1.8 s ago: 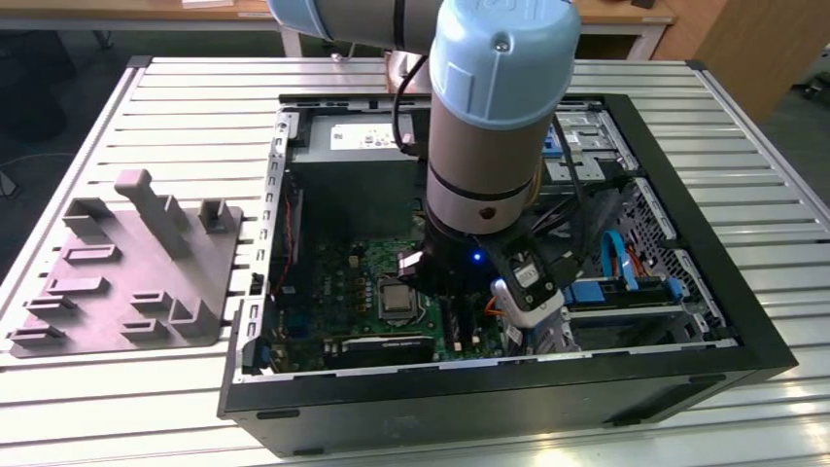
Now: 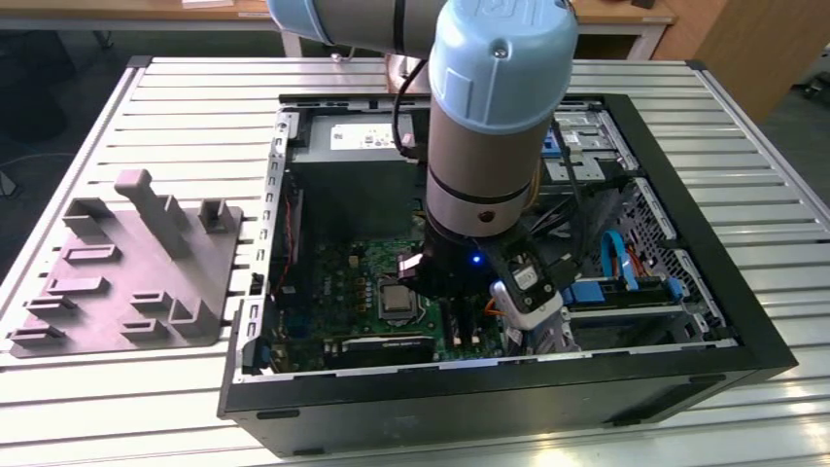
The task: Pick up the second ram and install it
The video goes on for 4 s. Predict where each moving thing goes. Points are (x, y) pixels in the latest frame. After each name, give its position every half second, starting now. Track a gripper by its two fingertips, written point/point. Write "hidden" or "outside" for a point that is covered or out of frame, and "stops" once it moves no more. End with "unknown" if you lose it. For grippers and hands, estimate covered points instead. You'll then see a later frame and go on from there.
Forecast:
gripper: (458, 311)/(458, 311) (458, 311)/(458, 311) (459, 306)/(459, 306) (461, 301)/(460, 301) (461, 300)/(460, 300) (460, 294)/(459, 294) (458, 283)/(457, 283) (457, 276)/(456, 276) (457, 275)/(457, 275)

